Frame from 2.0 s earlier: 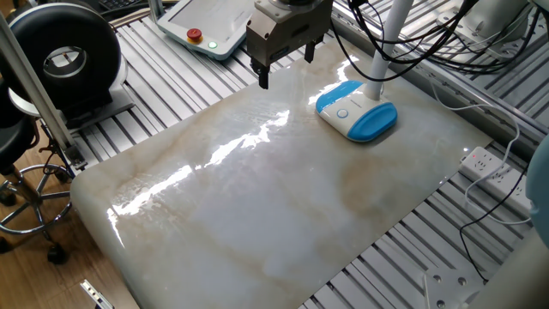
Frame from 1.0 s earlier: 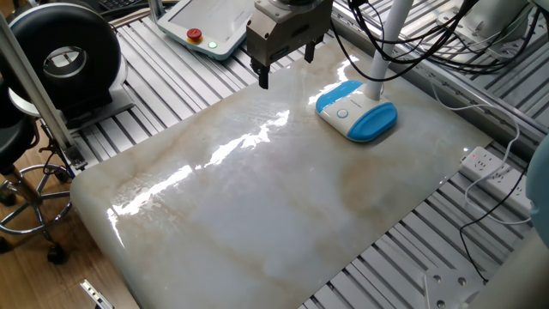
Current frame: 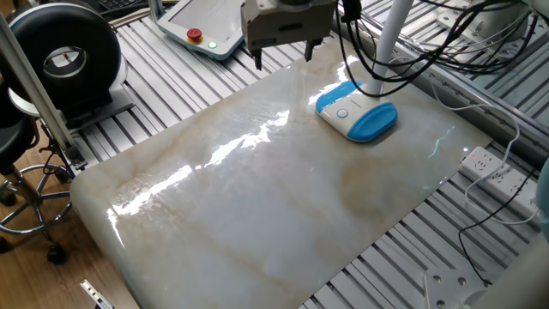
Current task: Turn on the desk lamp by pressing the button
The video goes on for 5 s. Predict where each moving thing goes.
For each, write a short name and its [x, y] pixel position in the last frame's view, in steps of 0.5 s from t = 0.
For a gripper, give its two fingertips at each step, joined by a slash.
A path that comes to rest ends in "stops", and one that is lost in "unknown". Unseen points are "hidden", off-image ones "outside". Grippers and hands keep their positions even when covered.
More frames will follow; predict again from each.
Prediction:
gripper: [281, 61]/[285, 60] [283, 57]/[286, 57] [289, 59]/[293, 59] [293, 57]/[297, 57] [294, 57]/[298, 57] [304, 55]/[308, 55] [312, 53]/[316, 53] [314, 53]/[318, 53] [314, 52]/[318, 51] stops

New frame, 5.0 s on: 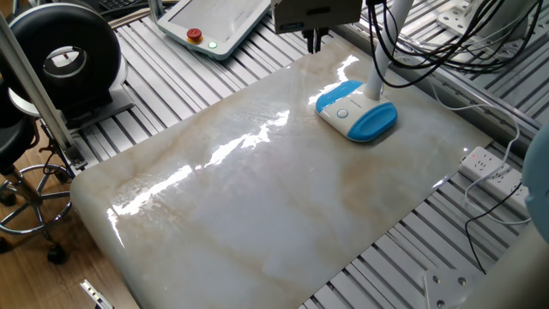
gripper: [313, 48]/[316, 48] [315, 49]/[318, 48] [321, 54]/[324, 53] [323, 62]/[327, 61] [325, 72]/[328, 71] [325, 79]/[329, 78] [326, 84]/[329, 83] [329, 85]/[332, 84] [333, 91]/[336, 90] [337, 92]/[340, 92] [337, 97]/[340, 96]

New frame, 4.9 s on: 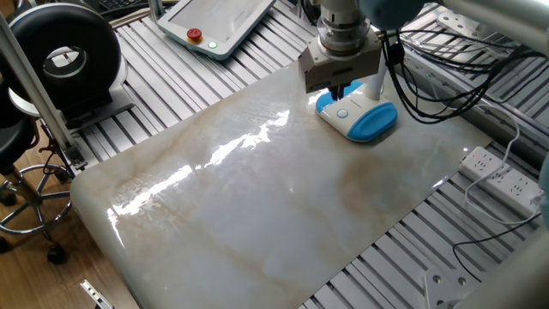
gripper: [337, 95]/[340, 94] [336, 102]/[339, 101] [336, 108]/[339, 107] [338, 110]/[341, 109] [339, 112]/[342, 111] [342, 111]/[345, 111] [343, 112]/[346, 111] [341, 113]/[344, 112] [339, 114]/[342, 114] [338, 109]/[341, 109] [339, 105]/[342, 104]

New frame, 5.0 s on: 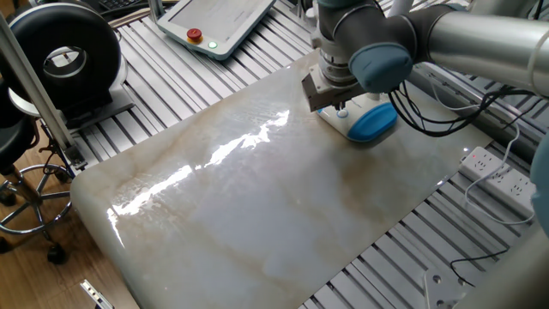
gripper: [339, 105]/[342, 104] [341, 107]/[344, 106] [342, 108]/[345, 107] [343, 109]/[346, 108] [342, 110]/[345, 109] [340, 111]/[342, 110] [339, 108]/[342, 107] [324, 112]/[327, 111] [304, 111]/[307, 110] [295, 105]/[298, 104] [292, 101]/[295, 100]

